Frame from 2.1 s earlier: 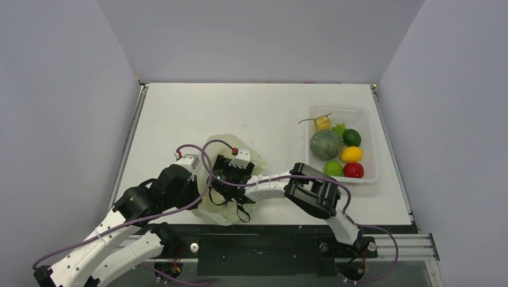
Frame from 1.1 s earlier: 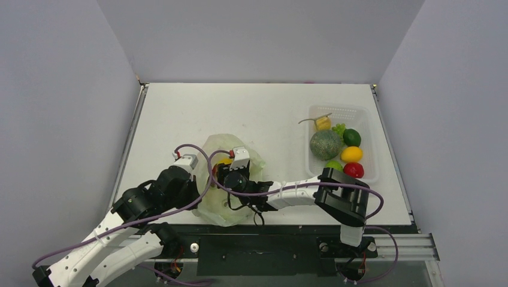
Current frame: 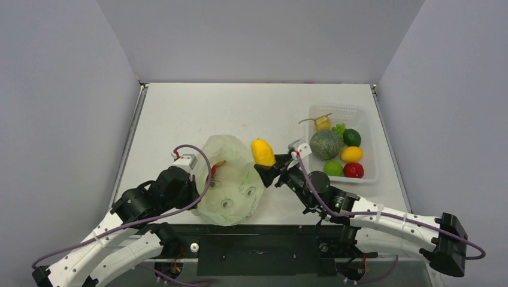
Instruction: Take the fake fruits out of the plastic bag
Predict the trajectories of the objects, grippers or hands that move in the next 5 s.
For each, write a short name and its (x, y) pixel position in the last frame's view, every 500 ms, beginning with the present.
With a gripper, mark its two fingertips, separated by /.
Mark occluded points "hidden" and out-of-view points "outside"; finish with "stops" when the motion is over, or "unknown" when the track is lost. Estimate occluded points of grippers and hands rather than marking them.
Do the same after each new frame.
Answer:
pale green plastic bag: (229, 180) (229, 180) (229, 180) (229, 180) (229, 181) (228, 182) (228, 182) (229, 182) (227, 181) (213, 180) (217, 180)
yellow mango: (263, 153) (338, 122) (340, 129) (339, 128) (342, 130) stops
robot's right gripper: (256, 164)/(268, 157) (326, 124)/(337, 131) (336, 125)/(347, 132) (334, 129)/(350, 139) (305, 118)/(322, 124) (231, 170)/(240, 166) (214, 191)/(224, 185) (205, 174)/(220, 172) (200, 165)/(215, 168) (190, 167)/(207, 169) (216, 163)/(228, 165)

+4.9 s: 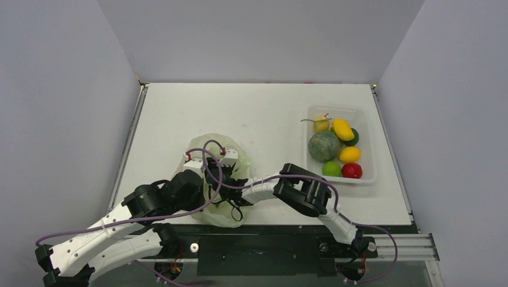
pale green plastic bag: (214, 180) (236, 178) (231, 179) (224, 180) (223, 179) (225, 180) (232, 184) (233, 187) (222, 185) (217, 183) (218, 183)
round red fruit: hidden hidden (223, 168) hidden (219, 163) (220, 166) (220, 173) (215, 184) (206, 203) (216, 224) (235, 216)
orange peach: hidden hidden (226, 158) (213, 156) (216, 157) (217, 158) hidden hidden (215, 162) stops
robot's left gripper: (204, 201)/(204, 201) (206, 203)/(206, 203) (205, 204)/(205, 204) (204, 203)/(204, 203) (204, 203)/(204, 203) (203, 201)/(203, 201) (204, 195)/(204, 195) (200, 190)/(200, 190) (192, 189)/(192, 189) (192, 185)/(192, 185) (188, 183)/(188, 183)
robot's right gripper: (203, 166)/(215, 167) (237, 163)/(250, 164) (209, 174)/(226, 168) (194, 173)/(211, 167) (200, 172)/(211, 169) (213, 175)/(225, 170) (212, 192)/(220, 184) (216, 191)/(222, 181) (203, 207)/(208, 200) (216, 231)/(217, 226) (232, 238)/(232, 229)

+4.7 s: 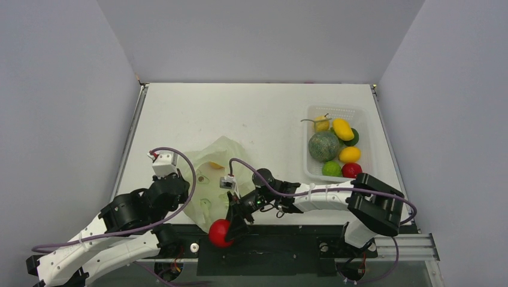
pale green plastic bag: (216, 182) (221, 183) (229, 181) (235, 179) (236, 180) (236, 181) (236, 180) (236, 179) (236, 179) (223, 177) (216, 176)
round red fruit: (221, 233) (241, 208) hidden hidden hidden (349, 155) stops
orange peach: (214, 163) (217, 161) (220, 160) (223, 159) (224, 159) (223, 159) (223, 160) (224, 161) (223, 159) (207, 154) (199, 153)
robot's left gripper: (188, 183)/(188, 183) (194, 184)/(194, 184) (203, 188)/(203, 188) (208, 191)/(208, 191) (210, 192)/(210, 192) (211, 192)/(211, 192) (211, 192)/(211, 192) (210, 192)/(210, 192) (210, 192)/(210, 192) (211, 192)/(211, 192) (214, 196)/(214, 196)
robot's right gripper: (225, 240)/(224, 232) (246, 196)/(251, 187) (320, 139)/(333, 145) (346, 148)/(358, 157) (342, 145)/(358, 158) (316, 142)/(337, 149) (237, 181)/(249, 173) (220, 181)/(224, 179) (214, 170)/(221, 168) (202, 157)/(220, 154) (201, 157)/(220, 154)

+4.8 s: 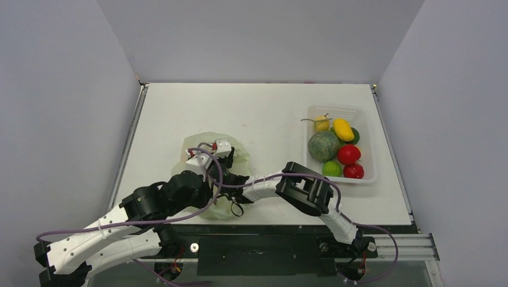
pale green plastic bag: (212, 175) (221, 178) (231, 182) (239, 184) (242, 187) (243, 188) (235, 194) (229, 198) (228, 198) (228, 195) (226, 193)
orange peach: (193, 151) (207, 156) (222, 161) hidden hidden hidden (235, 186) (234, 185) (234, 184) (234, 178) (230, 173)
robot's left gripper: (212, 193)/(212, 193) (216, 199)/(216, 199) (221, 202)/(221, 202) (241, 205)/(241, 205) (218, 213)/(218, 213) (233, 201)/(233, 201) (220, 216)/(220, 216) (212, 222)/(212, 222) (212, 221)/(212, 221) (216, 219)/(216, 219) (218, 219)/(218, 219)
robot's right gripper: (198, 154)/(216, 151) (231, 152)/(249, 152) (218, 170)/(233, 165) (236, 164)/(252, 163) (233, 178)/(246, 174) (227, 182)/(236, 179) (240, 173)/(252, 170) (236, 192)/(249, 184) (229, 202)/(237, 195) (223, 182)/(238, 173) (222, 183)/(238, 174)

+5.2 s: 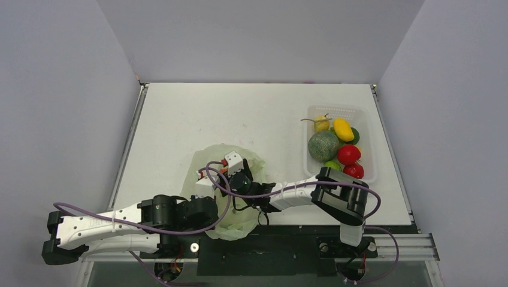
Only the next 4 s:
pale green plastic bag: (225, 191) (224, 187) (222, 180) (208, 168) (194, 156) (184, 149) stops
orange peach: (227, 171) (231, 174) (239, 176) (271, 167) (304, 158) (321, 157) (320, 164) stops
robot's left gripper: (218, 219)/(218, 219) (216, 218)/(216, 218) (208, 198)/(208, 198) (184, 164)/(184, 164) (161, 160)/(165, 159) (151, 159)/(167, 155) (151, 157)/(165, 154) (153, 156)/(167, 154) (155, 155)/(171, 154)
robot's right gripper: (220, 180)/(234, 173) (224, 181)/(237, 173) (233, 180)/(247, 173) (268, 159)/(283, 155) (310, 149)/(327, 151) (317, 157)/(334, 160) (313, 162)/(329, 165) (308, 163)/(327, 166) (318, 145)/(339, 149)

